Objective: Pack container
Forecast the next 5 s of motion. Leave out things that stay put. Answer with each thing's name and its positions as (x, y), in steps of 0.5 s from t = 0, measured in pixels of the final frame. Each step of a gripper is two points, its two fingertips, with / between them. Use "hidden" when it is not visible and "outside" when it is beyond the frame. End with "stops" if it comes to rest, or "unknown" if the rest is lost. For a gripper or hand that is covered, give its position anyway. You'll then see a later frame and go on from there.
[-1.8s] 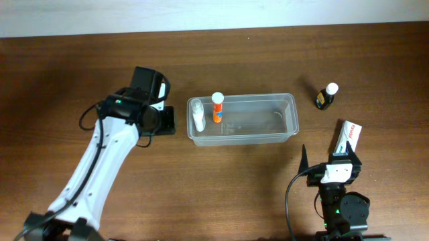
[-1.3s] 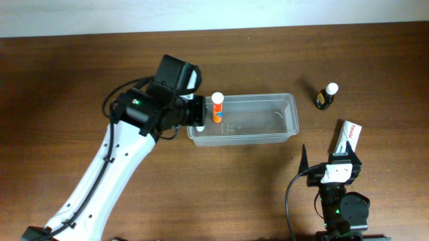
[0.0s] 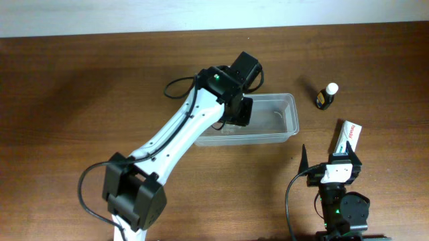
left gripper: (222, 118)/(235, 125) (229, 120)/(242, 127) (234, 122)/(247, 129) (232, 123)/(245, 130) (231, 124)/(243, 131) (231, 126)/(243, 132) (231, 127)/(243, 134) stops

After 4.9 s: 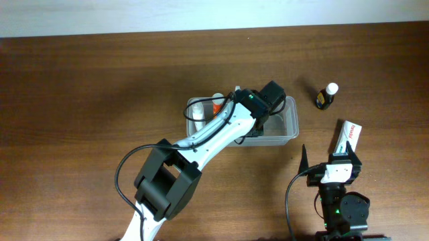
left gripper: (232, 127)/(243, 136) (232, 128)/(243, 137) (230, 127)/(245, 138) (226, 115)/(244, 127) (219, 97)/(241, 110) (167, 77)/(197, 87) (51, 78)/(90, 77) (17, 90)/(58, 83) stops

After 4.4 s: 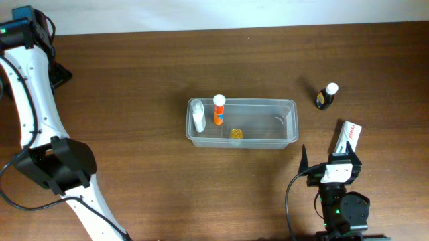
right gripper: (304, 144)/(348, 141) (302, 141)/(346, 135) (307, 124)/(354, 117) (320, 81)/(356, 94) (326, 71)/(352, 89) (324, 80)/(350, 90) (321, 87)/(347, 92) (322, 89)/(343, 94) (322, 90)/(338, 95) (322, 91)/(336, 96) (322, 92)/(335, 97)

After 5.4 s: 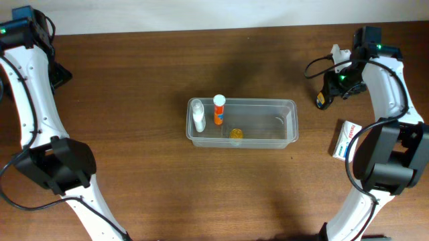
dark bottle with white cap: (326, 96) (326, 96) (326, 96) (326, 96) (325, 95) (319, 86) (304, 83) (254, 104) (223, 118) (221, 129) (219, 132)
right gripper: (322, 92)/(335, 97) (322, 92)/(335, 97) (322, 92)/(335, 97) (322, 92)/(334, 97) (320, 90)/(332, 97) (317, 80)/(326, 91) (304, 75)/(311, 91) (254, 96)/(258, 112) (223, 111)/(226, 126) (216, 124)/(229, 131) (212, 127)/(226, 133)

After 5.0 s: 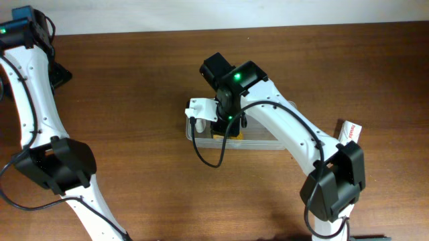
right gripper: (212, 127)/(226, 133) (209, 127)/(223, 132) (208, 127)/(222, 132) (208, 127)/(222, 132) (207, 127)/(222, 132) (207, 128)/(222, 133) (207, 130)/(222, 134) (207, 132)/(222, 135) (204, 129)/(225, 133) (208, 99)/(229, 112) (275, 89)/(308, 101)

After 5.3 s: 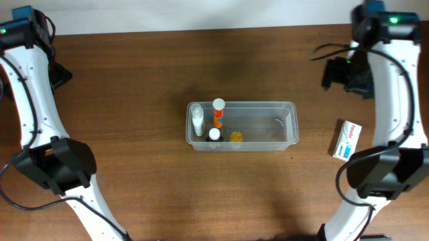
right gripper: (325, 88)/(367, 97) (332, 114)/(374, 127) (333, 128)/(368, 143) (334, 133)/(362, 145) (336, 134)/(356, 144) (336, 135)/(355, 143) (337, 135)/(355, 143) (338, 132)/(356, 139) (338, 121)/(360, 128) (332, 125)/(371, 137) (325, 133)/(367, 144)

